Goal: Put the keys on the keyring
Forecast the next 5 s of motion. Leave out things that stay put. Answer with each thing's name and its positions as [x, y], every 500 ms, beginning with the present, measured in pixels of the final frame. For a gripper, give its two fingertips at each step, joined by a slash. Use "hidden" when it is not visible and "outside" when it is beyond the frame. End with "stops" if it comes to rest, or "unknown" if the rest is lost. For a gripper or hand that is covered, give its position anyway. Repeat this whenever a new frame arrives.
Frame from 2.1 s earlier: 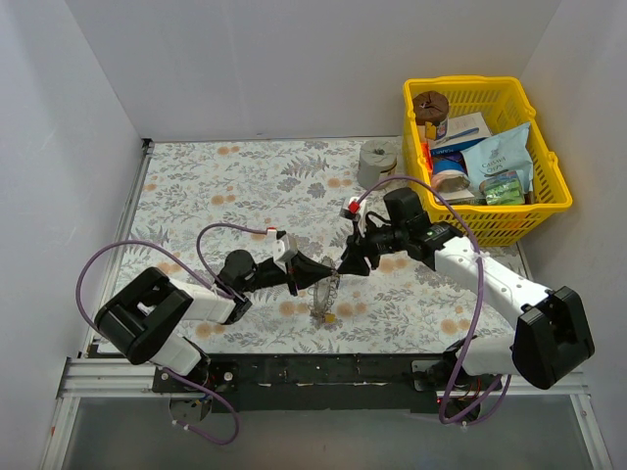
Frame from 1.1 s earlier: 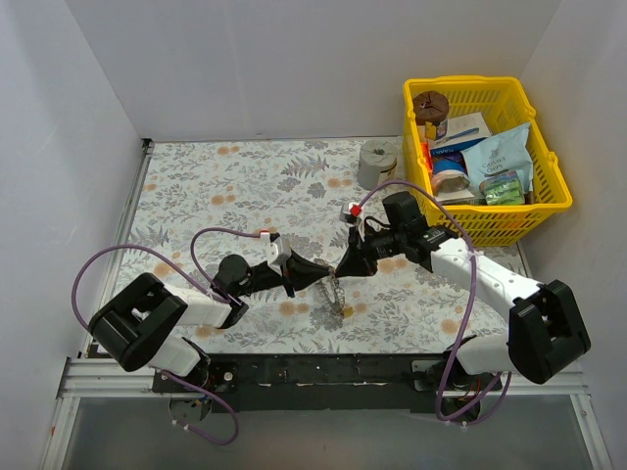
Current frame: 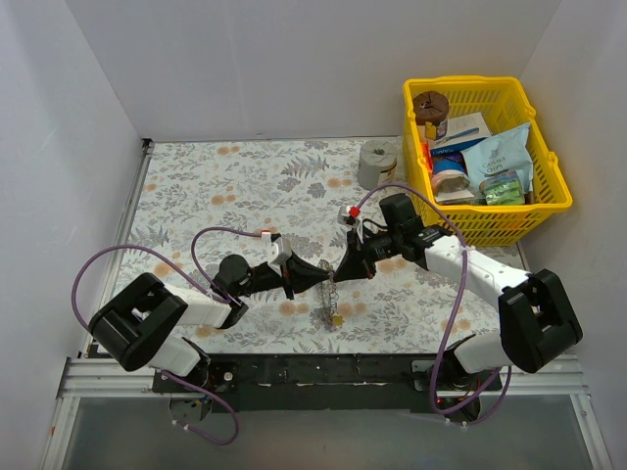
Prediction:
robot's left gripper: [330, 274]/[330, 275] [331, 276]/[331, 278] [332, 278]/[332, 280] [332, 279]/[332, 281] [333, 279]/[333, 280] [333, 278]/[333, 280] [332, 270]/[333, 280] [328, 261]/[333, 281] [333, 260]/[337, 278] [331, 259]/[335, 278] [331, 265]/[334, 281]
robot's right gripper: [333, 278]/[333, 278] [332, 279]/[332, 279] [335, 280]/[337, 265] [337, 281]/[338, 264] [335, 281]/[334, 270] [333, 280]/[333, 280] [333, 276]/[333, 276] [338, 267]/[338, 267] [333, 261]/[333, 261] [338, 261]/[338, 261] [345, 280]/[345, 280]

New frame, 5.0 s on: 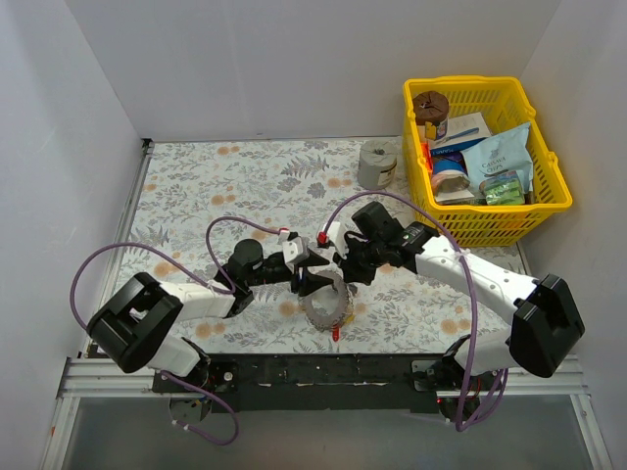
metal keyring disc with coloured keys: [325, 301] [323, 301] [324, 303] [324, 303] [324, 304] [324, 304] [324, 305] [319, 307] [313, 309] [319, 304] [325, 300]
robot's left gripper: [330, 264]/[334, 280] [339, 269]/[341, 281] [344, 270]/[345, 279] [344, 271]/[345, 282] [339, 275]/[341, 291] [341, 277]/[342, 286] [343, 280]/[343, 282] [339, 281]/[340, 283] [330, 293]/[331, 294] [331, 282]/[332, 283] [329, 281]/[329, 282]
robot's right gripper: [345, 280]/[345, 280] [344, 281]/[344, 281] [346, 282]/[346, 282] [348, 284]/[348, 284] [343, 280]/[343, 280] [342, 280]/[342, 280] [343, 281]/[343, 281] [336, 284]/[341, 265] [341, 281]/[345, 264] [336, 288]/[338, 272] [335, 286]/[335, 281]

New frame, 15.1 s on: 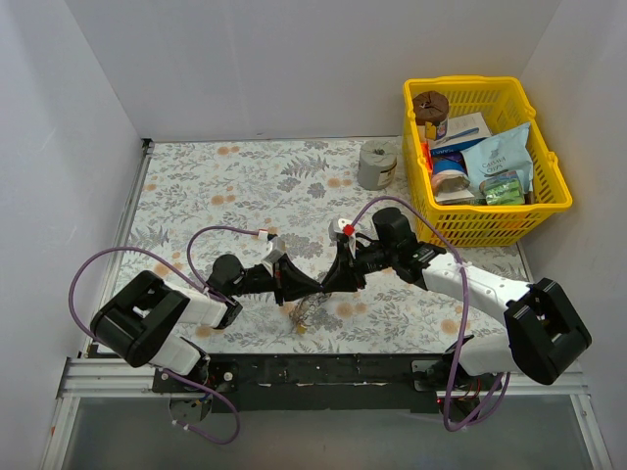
robot's left gripper: [322, 286]/[322, 288] [321, 286]/[322, 288] [321, 285]/[321, 287] [320, 284]/[321, 286] [320, 283]/[320, 285] [320, 278]/[321, 286] [326, 258]/[327, 273] [335, 276]/[335, 289] [338, 284]/[338, 289] [336, 285]/[336, 287] [331, 285]/[331, 287]
robot's right gripper: [321, 289]/[321, 285] [321, 289]/[321, 286] [320, 289]/[320, 281] [322, 295]/[323, 273] [321, 284]/[321, 284] [321, 283]/[321, 283] [337, 287]/[337, 287] [340, 287]/[340, 287] [339, 286]/[339, 286] [337, 288]/[339, 279] [335, 289]/[340, 271]

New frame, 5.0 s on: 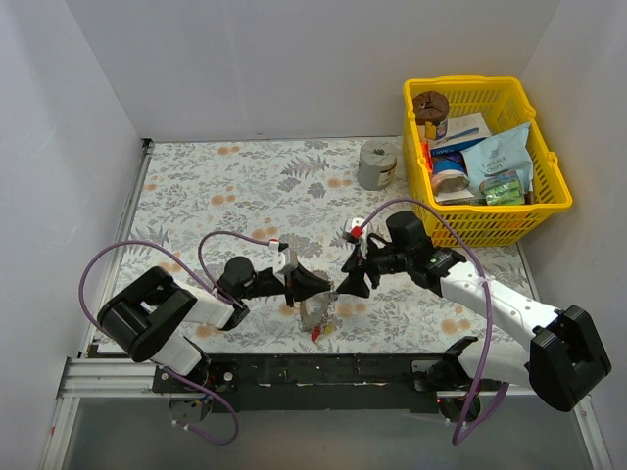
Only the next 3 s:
metal keyring disc with coloured keys: [316, 303] [317, 303] [316, 304] [318, 298] [340, 261] [309, 271] [309, 271]
robot's left gripper: [331, 285]/[331, 287] [331, 284]/[331, 286] [331, 284]/[331, 286] [329, 276]/[330, 278] [341, 245]/[341, 247] [317, 266]/[322, 274] [307, 248]/[326, 275]
robot's right gripper: [336, 289]/[341, 271] [333, 292]/[334, 287] [330, 291]/[330, 291] [335, 285]/[337, 276] [343, 275]/[353, 258] stops

